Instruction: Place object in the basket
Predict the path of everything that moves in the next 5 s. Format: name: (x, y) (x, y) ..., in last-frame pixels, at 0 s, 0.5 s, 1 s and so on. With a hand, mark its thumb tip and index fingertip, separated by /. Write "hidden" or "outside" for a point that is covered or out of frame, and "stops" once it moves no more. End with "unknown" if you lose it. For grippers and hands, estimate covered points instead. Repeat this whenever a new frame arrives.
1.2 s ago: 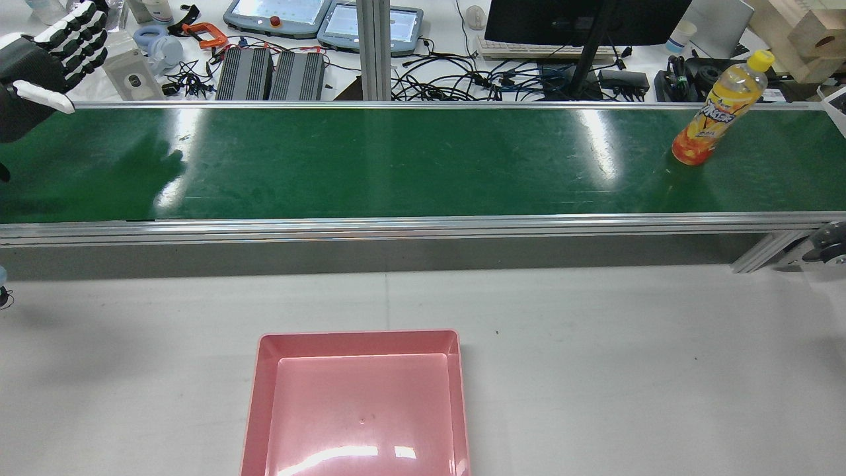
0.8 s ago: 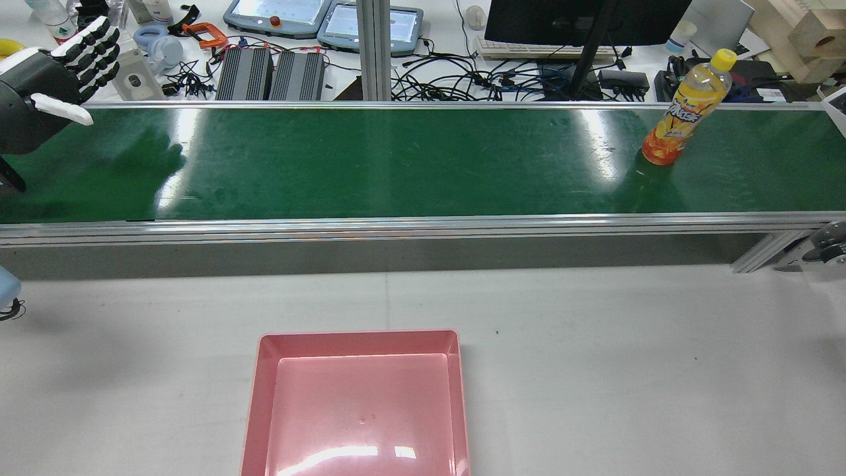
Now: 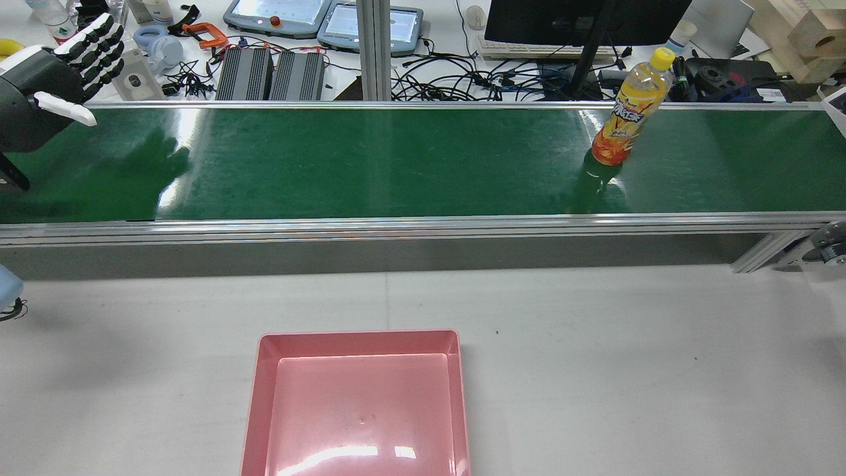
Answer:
orange drink bottle with yellow cap: (631, 110) (595, 110) (559, 110) (520, 109) (484, 108) (443, 108) (404, 107) (364, 107) (323, 107) (282, 107) (240, 106)
black and white robot hand: (94, 123)/(107, 16) (95, 124)/(108, 18) (97, 124)/(110, 20) (94, 124)/(109, 16) (93, 124)/(108, 15) (123, 133)/(137, 26) (143, 138)/(156, 32) (147, 135)/(160, 28) (151, 133)/(165, 24) (155, 131)/(169, 20) (183, 133)/(198, 26)

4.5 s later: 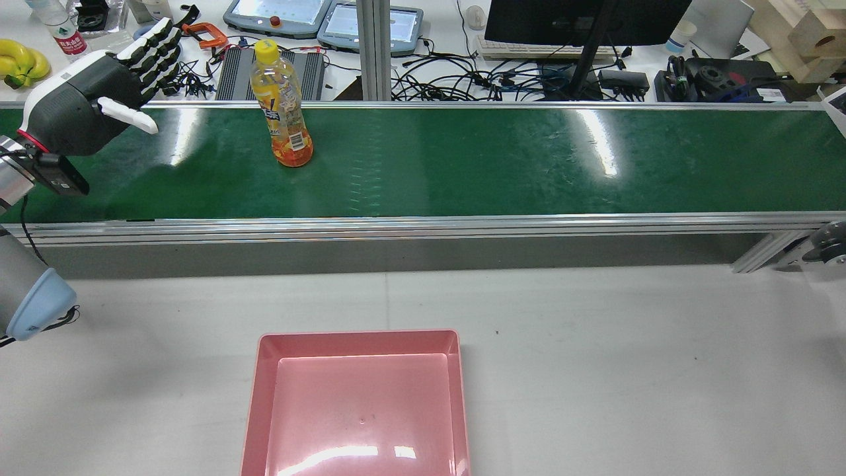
orange drink bottle with yellow cap: (282, 107) (240, 106) (202, 106) (180, 106) (184, 108) (219, 137) (284, 218) (345, 308) (368, 348) (375, 358) (374, 387)
black and white robot hand: (155, 131)/(169, 20) (183, 133)/(198, 26) (198, 134)/(219, 31) (196, 116)/(213, 58) (205, 101)/(213, 86) (243, 133)/(254, 117) (311, 222)/(323, 200) (374, 321)/(389, 290) (379, 393)/(416, 330) (359, 423)/(435, 295) (356, 418)/(462, 237)

